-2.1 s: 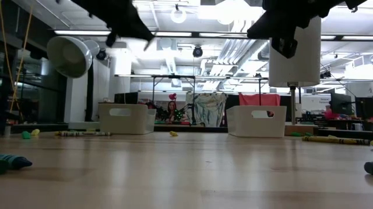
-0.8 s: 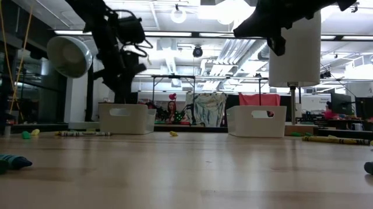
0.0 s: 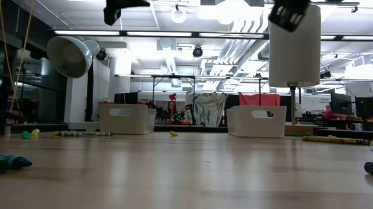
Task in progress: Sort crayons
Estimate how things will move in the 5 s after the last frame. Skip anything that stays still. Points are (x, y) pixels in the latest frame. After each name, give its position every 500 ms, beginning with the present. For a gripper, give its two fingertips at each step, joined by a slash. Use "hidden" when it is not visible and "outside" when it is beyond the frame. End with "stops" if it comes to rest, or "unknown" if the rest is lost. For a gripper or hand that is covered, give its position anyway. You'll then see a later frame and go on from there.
yellow crayon: hidden hidden hidden hidden hidden hidden hidden (341, 37) (266, 20) (191, 3) hidden
robot's left gripper: (150, 5)/outside (149, 2)/outside (149, 3)/outside (149, 5)/outside (149, 6)/outside (148, 7)/outside (148, 8)/outside (148, 8)/outside outside outside (187, 2)/outside
robot's right gripper: outside outside/(372, 25) outside outside outside outside outside (301, 27)/(301, 27) (208, 7)/(208, 7) outside outside

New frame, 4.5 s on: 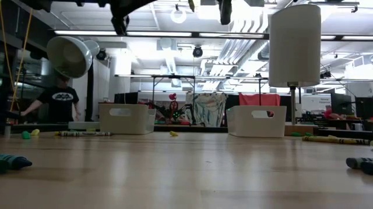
yellow crayon: (191, 3) hidden hidden (156, 13) hidden hidden hidden hidden hidden hidden hidden
robot's left gripper: outside (187, 2)/outside outside (175, 13)/(175, 13) (125, 60)/(125, 60) (127, 111)/(127, 111) (129, 114)/(134, 113) (149, 73)/(156, 66) outside outside (150, 2)/outside
robot's right gripper: outside outside outside outside outside/(222, 1) outside/(219, 12) outside/(219, 12) outside/(219, 12) outside/(219, 14) outside/(223, 17) (307, 115)/(320, 118)

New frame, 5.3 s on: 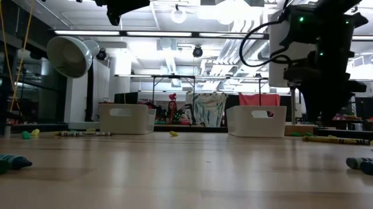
golden yellow crayon: (329, 140) (328, 140) (328, 140) (296, 117) (89, 125) (37, 132) (34, 135) (34, 135) (34, 135) (34, 135) (30, 135)
robot's left gripper: (150, 3)/outside (150, 4)/outside (150, 4)/outside outside outside outside (115, 44)/(113, 32) (34, 102)/(46, 105) (33, 129)/(50, 130) (28, 138)/(45, 139) (38, 134)/(38, 134)
robot's right gripper: (312, 122)/(323, 123) (320, 140)/(328, 138) (320, 142)/(329, 141) (312, 132)/(312, 132) outside outside outside (195, 5)/(195, 5) stops

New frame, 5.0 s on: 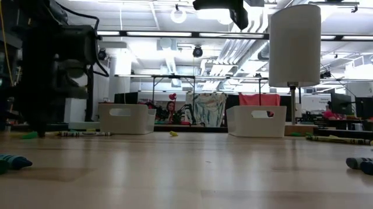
golden yellow crayon: (30, 135) (112, 36) (150, 2) (138, 66) (121, 113) hidden hidden hidden hidden hidden hidden
robot's left gripper: (38, 134)/(38, 134) (123, 33)/(123, 33) outside (138, 68)/(138, 68) (129, 109)/(130, 109) (132, 93)/(140, 91) (153, 9)/outside outside (145, 4)/outside (145, 32)/(147, 20) (146, 31)/(147, 19)
robot's right gripper: (196, 7)/(196, 7) outside outside outside outside outside outside outside outside (294, 76)/(303, 78) (363, 123)/(371, 119)

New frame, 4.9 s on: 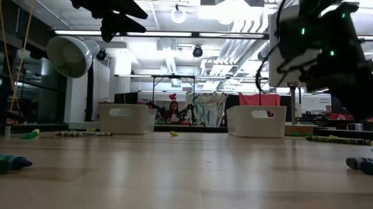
yellow crayon: (342, 140) (342, 140) (342, 140) (341, 140) (340, 140) (311, 111) (261, 62) (212, 13) (203, 9) (194, 6) (185, 2)
robot's left gripper: (146, 31)/(147, 19) (147, 28)/(149, 15) (147, 28)/(149, 16) (147, 28)/(149, 16) (147, 29)/(150, 17) (147, 30)/(150, 19) (143, 7)/outside (152, 13)/(155, 1) outside outside outside
robot's right gripper: (362, 119)/(371, 114) (353, 130)/(357, 127) (365, 139)/(369, 137) (363, 146)/(367, 143) (351, 145)/(353, 143) (351, 145)/(351, 145) (324, 111)/(324, 111) (209, 14)/(209, 14) outside (185, 0)/(185, 0) outside

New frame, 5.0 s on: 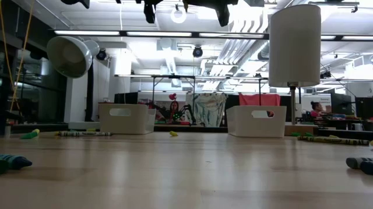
yellow crayon: (185, 2) (175, 4) (138, 47) hidden hidden hidden hidden hidden hidden hidden hidden
robot's left gripper: outside outside (133, 43)/(133, 43) (127, 110)/(127, 110) (127, 107)/(134, 105) (143, 8)/outside (138, 1)/outside (136, 12)/outside (61, 112)/(64, 113) (65, 124)/(69, 125) (62, 132)/(66, 134)
robot's right gripper: outside outside/(186, 6) (193, 8)/(195, 18) (192, 7)/(195, 17) (192, 7)/(195, 17) (193, 2)/(195, 13) (193, 1)/(195, 11) outside/(195, 11) (193, 3)/(195, 14) stops

